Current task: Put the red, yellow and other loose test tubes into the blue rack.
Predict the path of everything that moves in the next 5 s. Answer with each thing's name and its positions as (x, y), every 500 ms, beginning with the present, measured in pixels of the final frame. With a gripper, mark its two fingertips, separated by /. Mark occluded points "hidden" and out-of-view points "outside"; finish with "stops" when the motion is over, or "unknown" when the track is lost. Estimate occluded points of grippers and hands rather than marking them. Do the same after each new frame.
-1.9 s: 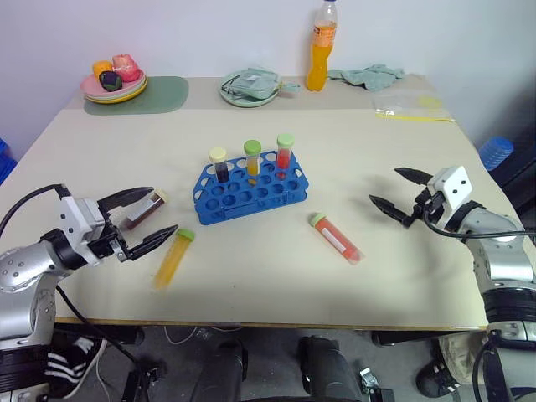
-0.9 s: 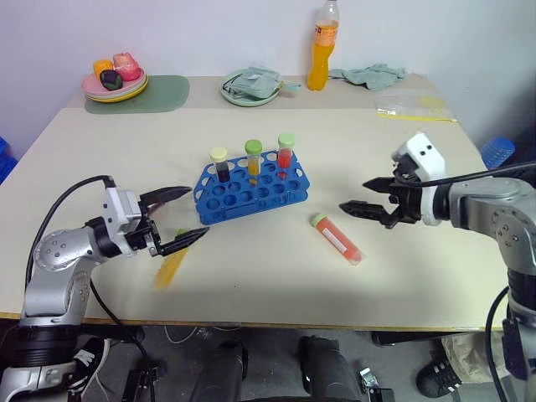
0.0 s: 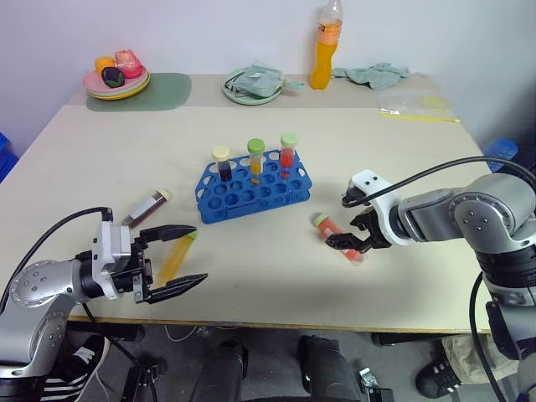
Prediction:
red test tube with light green cap and white label: (338, 239) (337, 238) (335, 238) (327, 227) (306, 200) (294, 180) (287, 166) (282, 158) (281, 163) (281, 176) (282, 177)
dark brown test tube with cream cap and white label: (145, 210) (144, 210) (143, 210) (142, 210) (142, 210) (140, 211) (135, 214) stops
left gripper: (198, 228)/(209, 274) (195, 226)/(209, 272) (196, 227)/(210, 272) (196, 224)/(212, 269) (195, 217)/(212, 262) (191, 209)/(209, 252) (186, 200)/(205, 241) (183, 196)/(204, 236) (183, 197)/(204, 237) (182, 196)/(202, 236) (172, 208)/(194, 244)
right gripper: (350, 223)/(325, 241) (347, 223)/(322, 242) (342, 220)/(318, 242) (331, 211)/(310, 231) (309, 190)/(294, 207) (297, 172)/(283, 185) (293, 157)/(277, 165) (288, 149)/(272, 156) (287, 155)/(271, 161) (291, 151)/(264, 164) (313, 152)/(288, 178)

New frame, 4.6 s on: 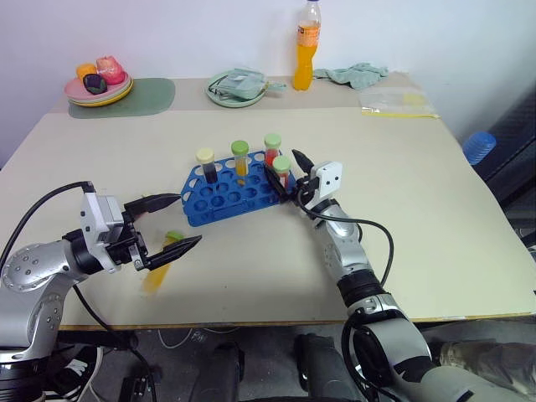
red test tube with light green cap and white label: (281, 178) (282, 177) (283, 176) (283, 176) (284, 176) (288, 176) (291, 176) stops
yellow test tube with green cap: (164, 261) (165, 261) (166, 260) (166, 260) (166, 260) (172, 252) (199, 219) (225, 187) (247, 170) (257, 167) (261, 171)
dark brown test tube with cream cap and white label: (133, 214) (133, 214) (133, 214) (133, 214) (134, 214) (140, 211) (143, 210) stops
left gripper: (182, 196)/(202, 236) (169, 211)/(192, 246) (145, 223)/(174, 249) (134, 239)/(165, 254) (159, 254)/(181, 262) (169, 242)/(184, 248) (195, 209)/(210, 217) (222, 176)/(236, 186) (242, 160)/(258, 170) (251, 157)/(268, 165) (255, 160)/(273, 168)
right gripper: (292, 149)/(263, 164) (318, 153)/(294, 181) (320, 170)/(308, 213) (298, 194)/(299, 248) (298, 201)/(297, 255) (300, 201)/(296, 253) (306, 191)/(300, 241) (312, 182)/(303, 229) (316, 178)/(304, 223) stops

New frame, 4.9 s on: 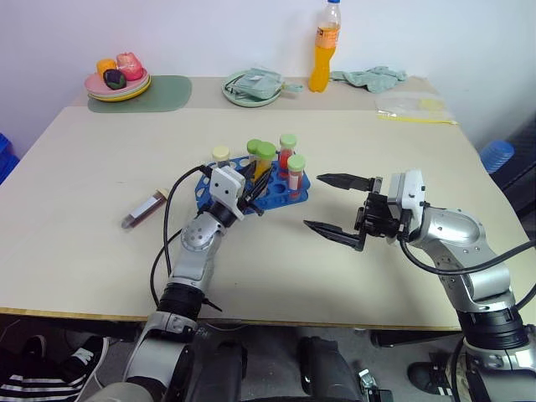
red test tube with light green cap and white label: (296, 177) (293, 176) (291, 176) (291, 176) (291, 176) (285, 175) (285, 175) (285, 175) (288, 175) stops
yellow test tube with green cap: (261, 169) (260, 176) (258, 183) (258, 183) (258, 183) (251, 183) (251, 183) (251, 183) (255, 183) stops
dark brown test tube with cream cap and white label: (147, 209) (144, 210) (140, 211) (140, 211) (140, 211) (133, 214) (133, 214) (126, 191) (171, 184) (216, 177) (228, 178)
left gripper: (256, 160)/(273, 167) (248, 161)/(271, 175) (240, 162)/(270, 183) (188, 177)/(217, 192) (131, 192)/(158, 201) (132, 209)/(155, 219) (136, 212)/(151, 221) (127, 189)/(137, 193) (170, 180)/(182, 186) (212, 170)/(226, 180) (222, 171)/(240, 178)

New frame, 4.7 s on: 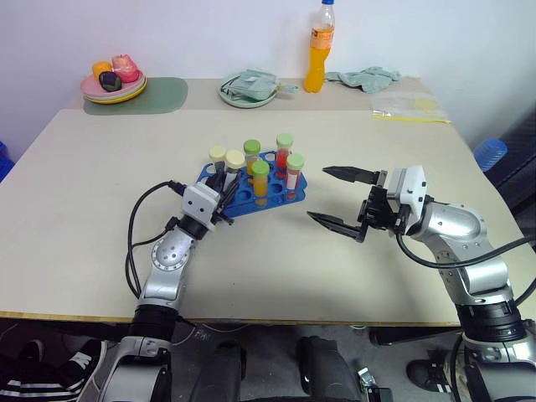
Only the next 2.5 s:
dark brown test tube with cream cap and white label: (229, 177) (227, 179) (225, 182) (222, 188) stops
left gripper: (224, 169)/(240, 177) (221, 172)/(239, 179) (217, 175)/(238, 181) (204, 176)/(236, 193) (171, 185)/(194, 214) (160, 192)/(178, 228)
right gripper: (322, 169)/(307, 212) (322, 168)/(306, 211) (322, 167)/(306, 209) (327, 169)/(311, 211) (347, 183)/(333, 222) (352, 190)/(338, 228)

